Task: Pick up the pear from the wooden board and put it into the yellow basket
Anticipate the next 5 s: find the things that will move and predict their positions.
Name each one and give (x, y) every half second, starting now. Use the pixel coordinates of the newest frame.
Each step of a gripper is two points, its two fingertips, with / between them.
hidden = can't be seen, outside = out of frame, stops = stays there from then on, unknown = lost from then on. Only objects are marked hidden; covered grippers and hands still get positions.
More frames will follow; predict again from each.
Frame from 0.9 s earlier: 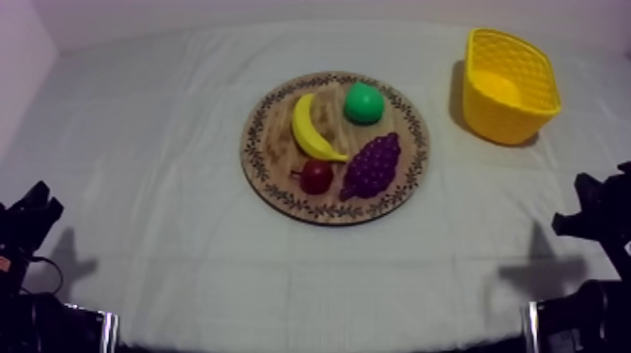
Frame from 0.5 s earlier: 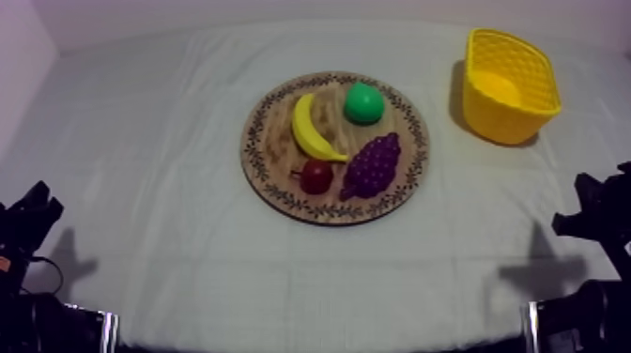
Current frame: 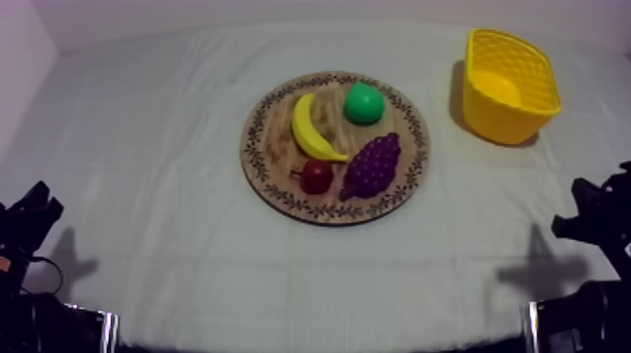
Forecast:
green toy pear: (364, 104) (364, 104) (364, 104) (364, 104) (364, 104) (364, 104) (364, 104) (369, 107) (369, 110) (390, 105) (452, 70)
robot's right gripper: (579, 185)/(579, 185) (586, 140)/(586, 139) (517, 61)/(518, 61) (428, 46)/(428, 46) (390, 60)/(422, 50) (370, 80)/(424, 57) (358, 99)/(407, 80) (349, 115)/(394, 96) (347, 117)/(382, 100) (357, 120)/(396, 99) (429, 89)/(471, 71)

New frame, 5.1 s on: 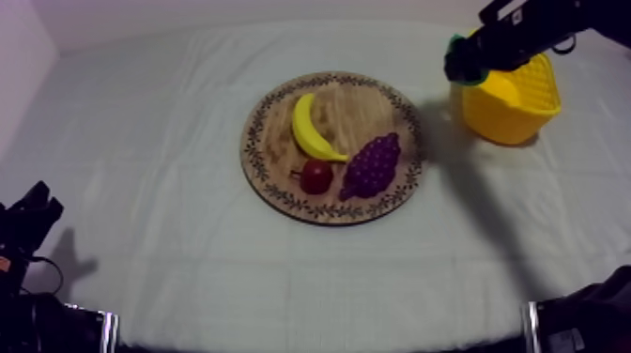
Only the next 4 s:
green toy pear: (467, 60) (516, 56) (510, 97) (507, 97) (505, 106) (511, 103) (505, 101) stops
robot's right gripper: (444, 80)/(487, 65) (492, 67)/(533, 63) (490, 72)/(527, 71) (503, 67)/(532, 68) (564, 68)/(565, 68) (599, 114)/(600, 114) (599, 165)/(600, 165) (579, 185)/(580, 185) (580, 180)/(580, 180)

